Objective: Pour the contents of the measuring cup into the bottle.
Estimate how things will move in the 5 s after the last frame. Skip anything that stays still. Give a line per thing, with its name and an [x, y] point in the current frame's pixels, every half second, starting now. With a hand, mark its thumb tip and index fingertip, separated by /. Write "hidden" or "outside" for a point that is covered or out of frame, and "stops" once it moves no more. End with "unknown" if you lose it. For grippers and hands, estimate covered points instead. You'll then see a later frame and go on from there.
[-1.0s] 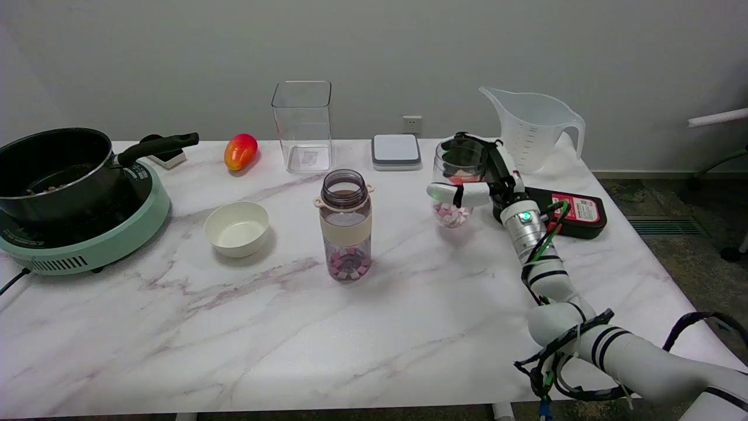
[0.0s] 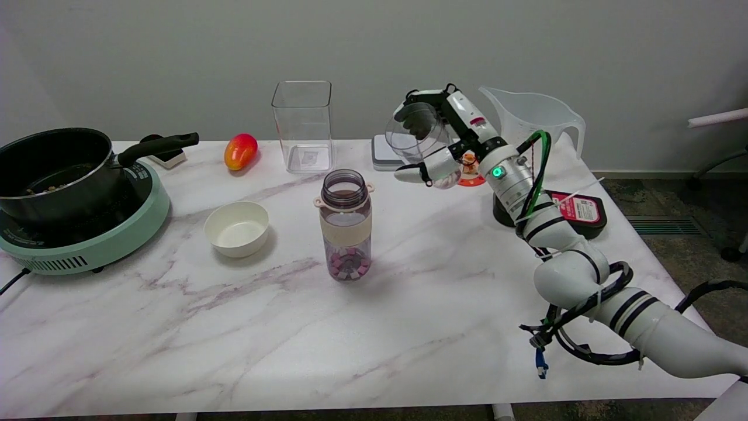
clear measuring cup: [428, 144] [428, 149] [428, 154] [418, 158] [412, 156] [407, 148] [401, 142] [396, 138] [390, 134] [385, 134] [381, 137]
pink and white pieces: [446, 178] [453, 175] [460, 172] [453, 172] [447, 168] [443, 160] [436, 150] hidden hidden hidden hidden
five-fingered robot hand: [395, 174]/[396, 118] [398, 184]/[393, 125] [400, 194]/[389, 131] [394, 200]/[378, 138] [390, 200]/[370, 142] [391, 192]/[368, 135] [389, 187]/[362, 131] [388, 183]/[355, 129] [386, 181]/[350, 129] [382, 181]/[344, 131] [380, 182]/[339, 135]

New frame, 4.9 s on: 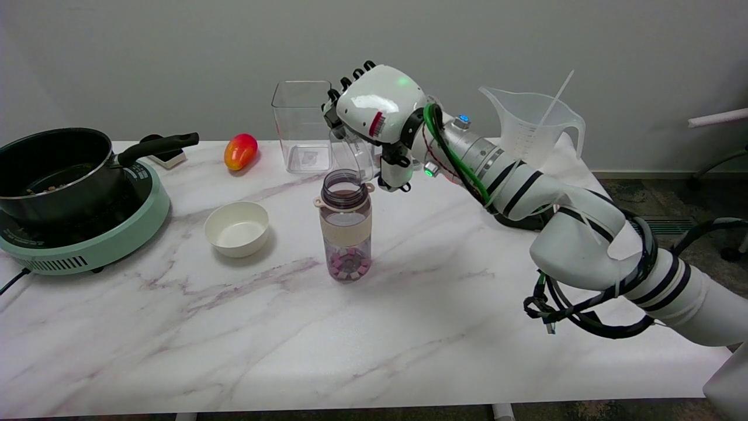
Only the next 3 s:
clear measuring cup: [381, 137] [381, 136] [381, 132] [379, 127] [379, 124] stops
pink and white pieces: hidden [369, 163] [367, 163] [360, 167] [350, 236] [348, 254] [348, 255]

